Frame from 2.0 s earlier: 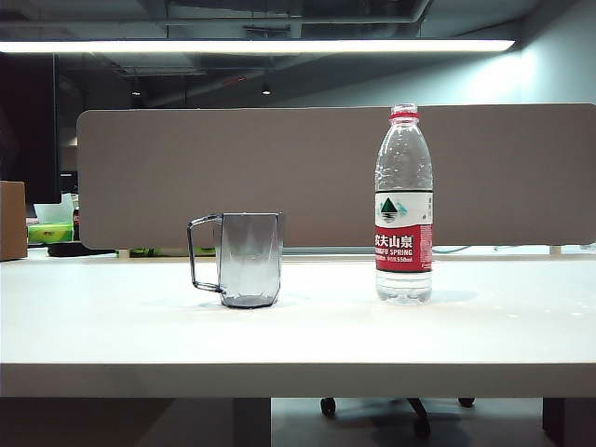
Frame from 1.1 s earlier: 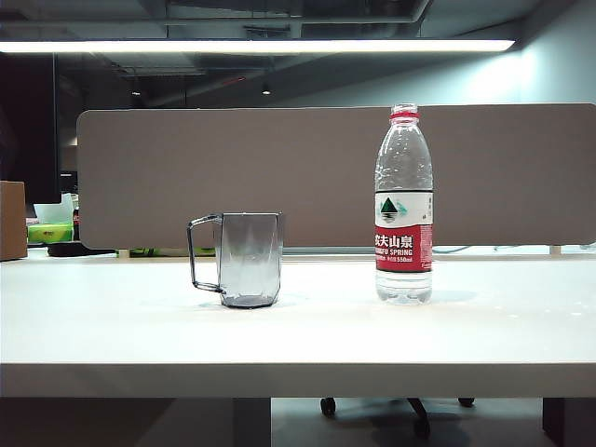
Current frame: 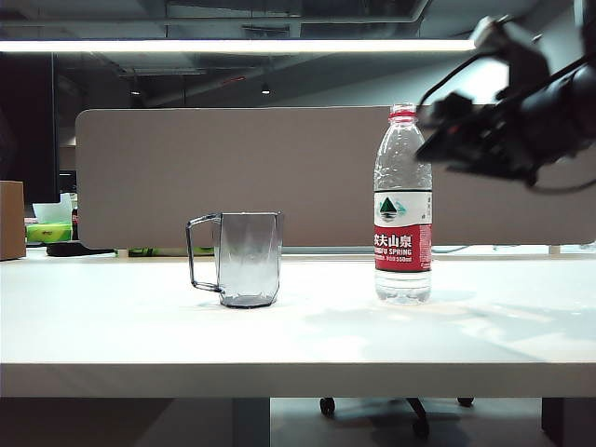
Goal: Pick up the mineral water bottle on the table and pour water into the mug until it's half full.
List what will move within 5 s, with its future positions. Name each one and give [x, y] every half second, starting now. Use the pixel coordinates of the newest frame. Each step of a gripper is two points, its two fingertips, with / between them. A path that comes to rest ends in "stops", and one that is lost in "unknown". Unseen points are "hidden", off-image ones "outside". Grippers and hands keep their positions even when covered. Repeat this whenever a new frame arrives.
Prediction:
clear water bottle with red label: [403, 205] [403, 205] [403, 205] [403, 205] [393, 197] [375, 152] [369, 174] [369, 186] [373, 179] [368, 161] [376, 161]
robot's right gripper: [420, 157]/[451, 165] [418, 205]/[489, 214] [381, 234]/[443, 241] [359, 231]/[414, 234] [372, 233]/[397, 232] [370, 171]/[387, 154] [381, 189]/[387, 167] [380, 210]/[378, 186] [403, 203]/[398, 179] [394, 176]/[388, 151] [402, 173]/[395, 148]

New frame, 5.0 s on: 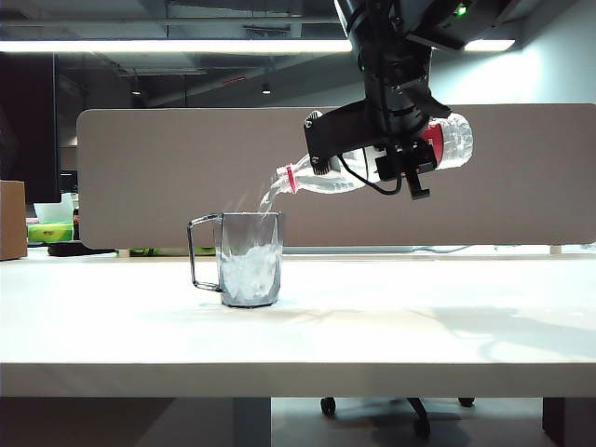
clear water bottle with red label: [376, 160] [360, 206] [369, 177] [367, 205] stops
robot's right gripper: [402, 173]/[395, 148] [370, 237]/[383, 216] [348, 212]/[374, 210] [326, 235]/[386, 239] [354, 215]/[415, 219] [528, 158]/[529, 159] outside outside outside stops

